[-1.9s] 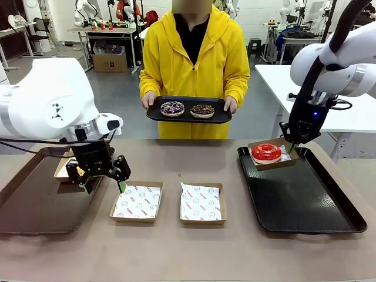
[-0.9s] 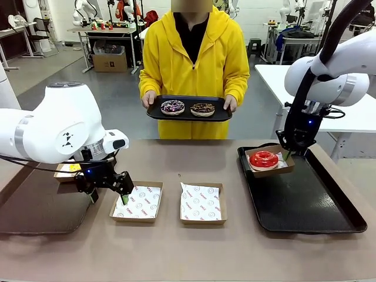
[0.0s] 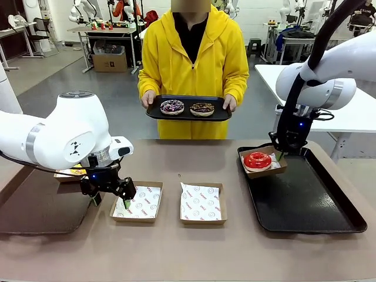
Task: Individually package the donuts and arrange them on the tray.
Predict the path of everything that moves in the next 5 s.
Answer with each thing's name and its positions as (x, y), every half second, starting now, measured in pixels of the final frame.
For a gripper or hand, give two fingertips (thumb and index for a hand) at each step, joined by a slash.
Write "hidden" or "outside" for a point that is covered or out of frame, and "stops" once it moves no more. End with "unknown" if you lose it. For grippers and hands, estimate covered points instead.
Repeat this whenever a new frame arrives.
paper-lined cardboard box: (137, 202) (137, 202) (137, 202) (138, 202) (139, 203) (145, 187) (152, 170) (156, 155) (160, 142) stops
dark donut with white drizzle: (172, 107) (172, 107) (172, 107) (172, 107) (172, 107) (171, 107) (171, 106) (172, 107) (173, 107) (173, 106) (168, 116)
hand on the left: (150, 103)/(148, 109) (150, 104)/(148, 109) (150, 104)/(148, 109) (150, 104)/(147, 109) (150, 104)/(147, 109) (150, 103)/(147, 109) (149, 103)/(147, 108) (164, 97)/(161, 103) (177, 95)/(174, 101) (184, 104)/(178, 109) (182, 112)/(174, 117)
robot's left gripper: (128, 207)/(101, 204) (128, 207)/(101, 204) (122, 209)/(112, 207) (122, 203)/(121, 203) (122, 203)/(122, 203) (123, 203)/(123, 203) (132, 168)/(132, 168) (140, 146)/(139, 146) (141, 141)/(141, 141) stops
robot's right gripper: (278, 160)/(278, 160) (280, 159)/(280, 159) (288, 159)/(272, 157) (293, 157)/(269, 155) (294, 158)/(269, 155) (294, 158)/(269, 154) (326, 146)/(304, 130) outside/(374, 107) outside outside outside

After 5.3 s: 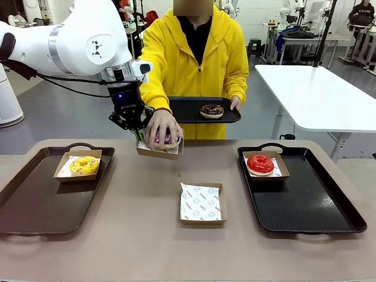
paper-lined cardboard box: (160, 141) (160, 142) (144, 143) (127, 143) (102, 149) (73, 162) (64, 171) (63, 170) (50, 173) (31, 183) (28, 186)
dark donut with white drizzle: (164, 140) (160, 142) (146, 143) (132, 144) (108, 150) (80, 162) (72, 170) (71, 170) (58, 174) (38, 185) (36, 188)
chocolate donut with sprinkles: (211, 112) (210, 113) (202, 113) (194, 114) (189, 114) (192, 114) (200, 113) (204, 113) stops
small black serving tray: (199, 110) (198, 111) (189, 111) (180, 112) (175, 112) (178, 113) (186, 112) (190, 112) stops
hand on the left: (182, 136)/(174, 143) (182, 122)/(175, 127) (163, 117)/(158, 121) (144, 111)/(142, 116) (133, 107)/(131, 113) (136, 107)/(135, 113) (144, 106)/(143, 112) (149, 105)/(148, 111) stops
hand on the right: (231, 109)/(236, 112) (231, 111)/(236, 114) (223, 111)/(228, 114) (216, 112)/(221, 115) (211, 112)/(216, 115) (214, 112)/(220, 115) (223, 111)/(227, 115) (227, 110)/(231, 115) stops
robot's left gripper: (141, 140)/(141, 140) (141, 140)/(141, 140) (141, 140)/(141, 140) (131, 137)/(131, 137) (76, 141)/(75, 141) (45, 161)/(44, 161) (41, 165)/(40, 165) (41, 165)/(41, 165) (22, 169)/(21, 169) (3, 179)/(2, 179) (2, 181)/(2, 181)
robot's right gripper: outside outside outside (365, 157)/(362, 131) (316, 154)/(299, 136) (274, 178)/(252, 168) (272, 180)/(251, 170) (272, 180)/(251, 170) (256, 186)/(231, 184) (244, 201)/(216, 202) (243, 202)/(215, 204)

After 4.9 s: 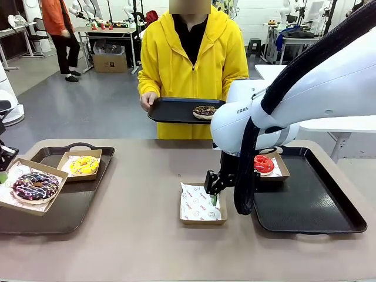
paper-lined cardboard box: (28, 186) (29, 187) (32, 192) (37, 197) (43, 193) (46, 196) (46, 203) stops
paper-lined cardboard box: (203, 203) (203, 203) (203, 203) (203, 203) (203, 203) (203, 203) (203, 203) (203, 205) (203, 205) (204, 205) (198, 185)
dark donut with white drizzle: (36, 187) (37, 189) (40, 193) (43, 198) (51, 194) (53, 197) (52, 202) stops
robot's left gripper: (2, 181)/(2, 181) (3, 182)/(3, 182) (7, 187)/(7, 187) (12, 193)/(12, 193) (22, 189)/(21, 189) (25, 191)/(24, 191) (38, 191)/(10, 190) (40, 189)/(7, 188) (39, 189)/(7, 188) (40, 186)/(8, 186) (15, 141)/outside
robot's right gripper: (243, 203)/(215, 205) (242, 202)/(213, 201) (240, 203)/(211, 202) (238, 204)/(209, 203) (238, 205)/(209, 205) (238, 205)/(209, 204) (231, 207)/(215, 207) (223, 209)/(223, 209) (223, 209)/(223, 209) (224, 209)/(224, 209) (219, 188)/(219, 188)

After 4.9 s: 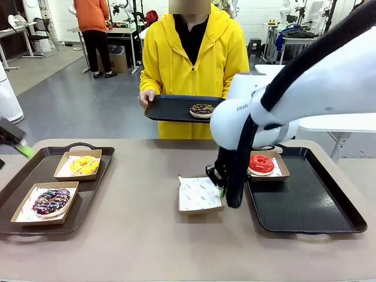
paper-lined cardboard box: (201, 194) (186, 148) (176, 131) (182, 136) (189, 141) (186, 139) (187, 140) (187, 140) (195, 126) (221, 122) (271, 131)
chocolate donut with sprinkles: (202, 110) (201, 109) hidden hidden (177, 102) (179, 126) (186, 137) (187, 139) (195, 125) (219, 120) (268, 132)
small black serving tray: (188, 109) (188, 107) (186, 107) (186, 108) (186, 109) (192, 110) (194, 110) (189, 111) (178, 111) (177, 110) (192, 108)
hand on the left: (150, 100)/(147, 106) (151, 97)/(147, 105) (186, 89)/(178, 98) (188, 94)/(179, 100) (189, 99)/(179, 103) (189, 118)/(187, 127) (195, 129)/(196, 139) (140, 106)/(134, 118) (135, 107)/(132, 115) (138, 107)/(136, 113) (151, 107)/(150, 114)
hand on the right: (226, 109)/(230, 113) (226, 108)/(230, 112) (224, 106)/(228, 110) (224, 106)/(228, 110) (224, 106)/(228, 110) (227, 105)/(231, 109) (229, 104)/(233, 109) (224, 106)/(229, 110) (214, 107)/(219, 111) (212, 105)/(217, 109) (221, 99)/(226, 102)
robot's left gripper: (28, 155)/(3, 166) outside outside outside stops
robot's right gripper: (222, 195)/(222, 195) (208, 153)/(208, 153) (198, 135)/(198, 135) (199, 133)/(198, 133) (208, 139)/(208, 139) (206, 138)/(206, 138) (207, 138)/(206, 138) (207, 138)/(206, 138) (208, 136)/(207, 136) (247, 109)/(246, 109) (298, 127)/(297, 127)

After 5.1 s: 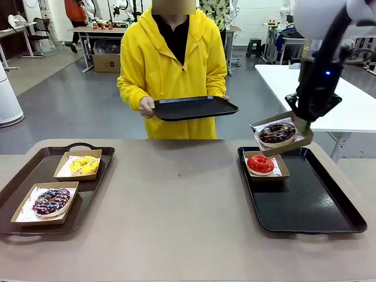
paper-lined cardboard box: (281, 133) (286, 137) (285, 137) (314, 159) (318, 180) (316, 192) (315, 194) (309, 201) stops
chocolate donut with sprinkles: (277, 135) (281, 139) (280, 138) (308, 163) (313, 184) (311, 195) (310, 197) (304, 204) stops
small black serving tray: (195, 108) (226, 100) (249, 92) (275, 90) (294, 94) (309, 102) (318, 106) stops
hand on the left: (154, 107)/(153, 114) (194, 103)/(193, 108) (231, 96)/(233, 102) (274, 98)/(272, 102) (297, 99)/(299, 105) (312, 104)/(320, 111) (318, 109)/(329, 117) (321, 112)/(331, 118) stops
hand on the right: (223, 98)/(228, 100) (241, 89)/(247, 90) (250, 80)/(258, 81) (257, 79)/(267, 80) (271, 84)/(282, 83) (287, 90)/(298, 87) (298, 96)/(306, 91) stops
robot's right gripper: (303, 130)/(303, 131) (309, 136)/(309, 136) (308, 136)/(308, 136) (337, 159)/(337, 159) (343, 187)/(343, 187) (340, 192)/(339, 192) (338, 194)/(338, 194) (335, 202)/(326, 202) (343, 198)/(318, 198) (346, 197)/(316, 197) (351, 187)/(320, 187)

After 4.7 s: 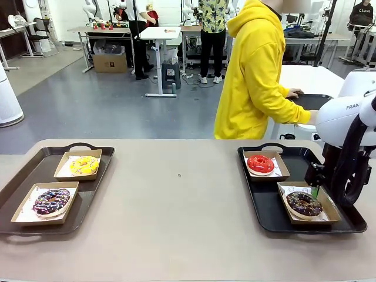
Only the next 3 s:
robot's right gripper: (348, 196)/(315, 196) (349, 174)/(322, 169) (365, 145)/(359, 122) outside outside stops

